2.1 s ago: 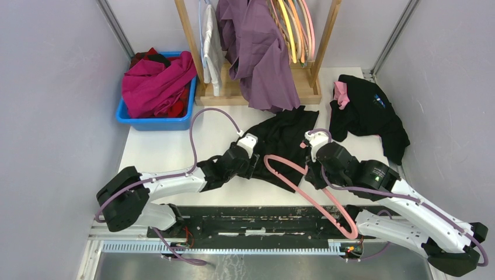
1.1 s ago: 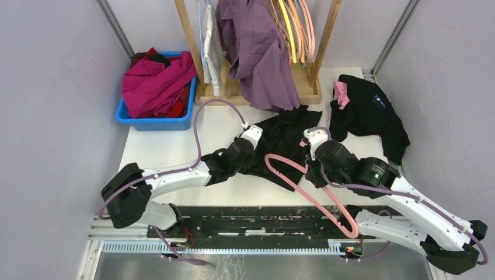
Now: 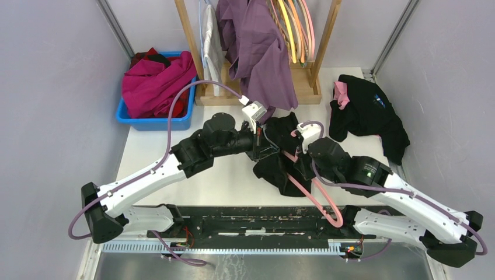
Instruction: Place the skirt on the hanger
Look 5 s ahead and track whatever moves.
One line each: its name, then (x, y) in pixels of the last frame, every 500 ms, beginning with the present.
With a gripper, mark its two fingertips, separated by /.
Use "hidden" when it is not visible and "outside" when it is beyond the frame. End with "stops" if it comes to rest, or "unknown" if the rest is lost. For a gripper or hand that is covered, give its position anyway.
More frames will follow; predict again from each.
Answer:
black skirt: (282, 154) (278, 161) (280, 153) (282, 146) (275, 147) (267, 154) (263, 157) (257, 155) (258, 166) (254, 183) (247, 191)
pink hanger: (303, 178) (303, 172) (304, 165) (305, 158) (302, 159) (297, 163) (294, 163) (290, 161) (290, 166) (285, 176) (280, 181)
robot's left gripper: (280, 149)/(280, 149) (290, 158)/(290, 158) (301, 183)/(301, 183) (292, 174)/(293, 177) (239, 138)/(242, 143) (243, 116)/(268, 131) (254, 125)/(276, 144) (266, 134)/(284, 158) (241, 118)/(261, 144) (256, 139)/(270, 167) (263, 157)/(270, 187)
robot's right gripper: (297, 163)/(297, 163) (295, 157)/(295, 157) (299, 153)/(299, 153) (305, 153)/(305, 153) (302, 152)/(302, 152) (297, 158)/(297, 158) (290, 155)/(290, 155) (286, 152)/(286, 152) (285, 157)/(285, 157) (279, 169)/(279, 169) (279, 175)/(279, 175)

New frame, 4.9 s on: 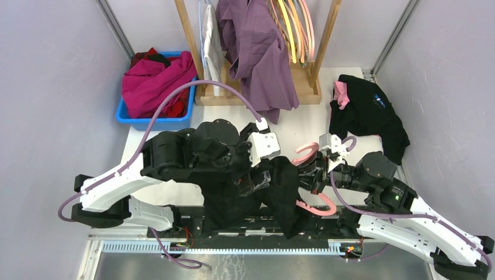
black skirt: (247, 190) (246, 194) (247, 194) (247, 192) (239, 184) (234, 180) (230, 177) (226, 173) (226, 172) (227, 170) (235, 167)
pink hanger: (281, 181) (278, 181) (276, 179) (271, 174) (254, 163) (249, 159) (246, 155) (242, 152) (242, 150) (243, 149) (246, 147)
robot's left gripper: (262, 154)/(269, 184) (272, 172)/(274, 191) (272, 174)/(273, 188) (266, 165)/(270, 177) (254, 156)/(259, 166) (249, 148)/(255, 158) (249, 141)/(255, 151) (248, 137)/(255, 147) (245, 134)/(252, 144) stops
robot's right gripper: (279, 175)/(279, 175) (277, 178)/(277, 178) (275, 179)/(275, 179) (274, 171)/(275, 168) (279, 171)/(289, 160) (290, 176)/(302, 167) (279, 194)/(290, 185) (278, 185)/(289, 177) (286, 176)/(297, 170) (285, 177)/(297, 171) (292, 172)/(292, 172)

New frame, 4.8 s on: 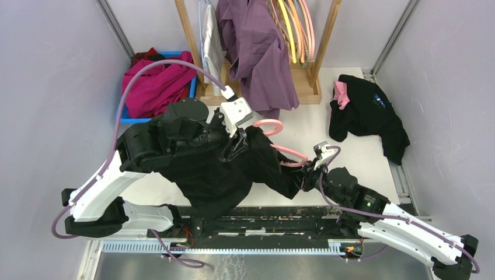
black skirt: (227, 169) (250, 162) (270, 152) (275, 146) (280, 148) (271, 141) (264, 125) (261, 124) (255, 132) (251, 132) (248, 135)
pink hanger: (243, 149) (254, 144) (252, 139) (256, 136) (264, 139) (259, 133) (250, 120) (248, 116) (244, 123) (238, 124) (234, 127)
robot's left gripper: (244, 134)/(250, 146) (243, 131)/(249, 142) (241, 142)/(241, 142) (250, 139)/(250, 139) (259, 145)/(259, 145) (251, 137)/(251, 137) (238, 123)/(238, 123) (234, 118)/(235, 118) (235, 122)/(235, 122) (230, 124)/(230, 124) (225, 126)/(225, 126)
robot's right gripper: (288, 172)/(290, 171) (315, 148)/(315, 148) (311, 103)/(311, 103) (306, 93)/(306, 93) (308, 93)/(308, 93) (288, 104)/(288, 104) (280, 141)/(280, 141) (277, 166)/(277, 166) (273, 169)/(273, 169) (268, 172)/(268, 171) (270, 189)/(273, 178)

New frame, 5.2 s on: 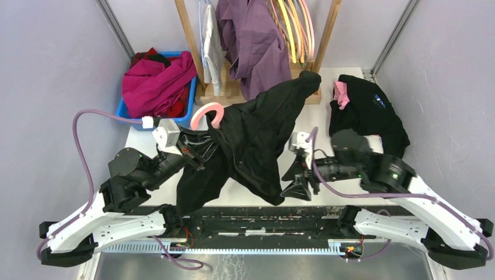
black skirt: (247, 140) (244, 164) (255, 183) (263, 192) (261, 195) (263, 188) (270, 177) (300, 154) (323, 153) (344, 148) (344, 133)
pink hanger: (234, 131) (243, 152) (251, 168) (257, 175) (258, 177) (262, 168) (273, 158) (300, 139) (323, 134) (346, 127) (350, 108)
robot's left gripper: (228, 131)/(228, 132) (240, 150)/(240, 150) (248, 165)/(249, 165) (252, 171)/(252, 171) (254, 172)/(254, 172) (245, 143)/(249, 153) (230, 126)/(242, 139) (217, 118)/(235, 134) (219, 118)/(238, 133) (225, 119)/(244, 135) (229, 123)/(250, 137)
robot's right gripper: (280, 193)/(281, 180) (284, 174)/(285, 157) (280, 165)/(281, 146) (269, 175)/(267, 157) (264, 179)/(263, 174) (264, 171)/(264, 169) (275, 158)/(276, 156) (302, 133)/(303, 131) (328, 132)/(329, 131) (349, 132)/(351, 131) (356, 115)/(358, 114)

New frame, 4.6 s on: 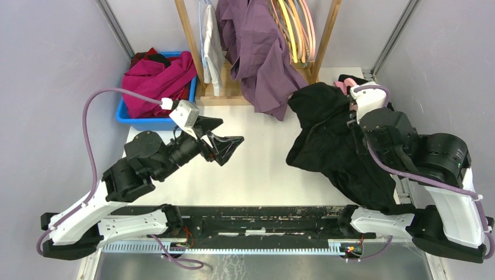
black skirt: (348, 144) (343, 129) (339, 122) (337, 107) (334, 80) (322, 53) (318, 47) (314, 41) (311, 37) (311, 36) (315, 40)
pink hanger: (353, 124) (350, 102) (353, 84) (358, 68) (348, 40) (330, 13) hidden hidden hidden hidden hidden
robot's left gripper: (225, 120)/(244, 136) (233, 125)/(255, 139) (229, 110)/(254, 119) (212, 109)/(235, 117) (216, 122)/(238, 131) (218, 124)/(240, 133) (221, 126)/(243, 136) (223, 129)/(245, 139) (228, 133)/(249, 144) stops
robot's right gripper: (356, 129)/(358, 129) (352, 105)/(354, 105) (349, 90)/(351, 90) (350, 77)/(352, 77) (340, 46)/(342, 46) (330, 14)/(332, 14) (311, 5)/(313, 5) (304, 1)/(305, 1) outside outside (307, 1)/(313, 1)

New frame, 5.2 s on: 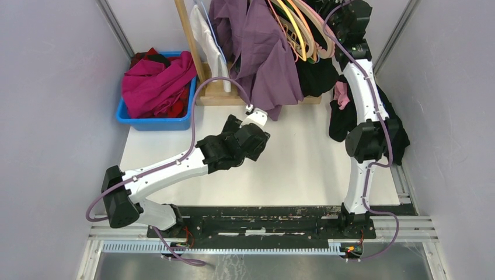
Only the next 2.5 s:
black skirt: (319, 43) (329, 48) (331, 52) (333, 55) stops
robot's left gripper: (232, 134)/(253, 144) (233, 134)/(254, 145) (233, 128)/(256, 138) (230, 121)/(255, 129) (226, 125)/(250, 134) (221, 126)/(245, 135)
robot's right gripper: (313, 2)/(320, 3) (321, 0)/(333, 1) (350, 2)/(377, 6) (347, 81)/(373, 86) (330, 126)/(352, 127) (328, 126)/(349, 128)

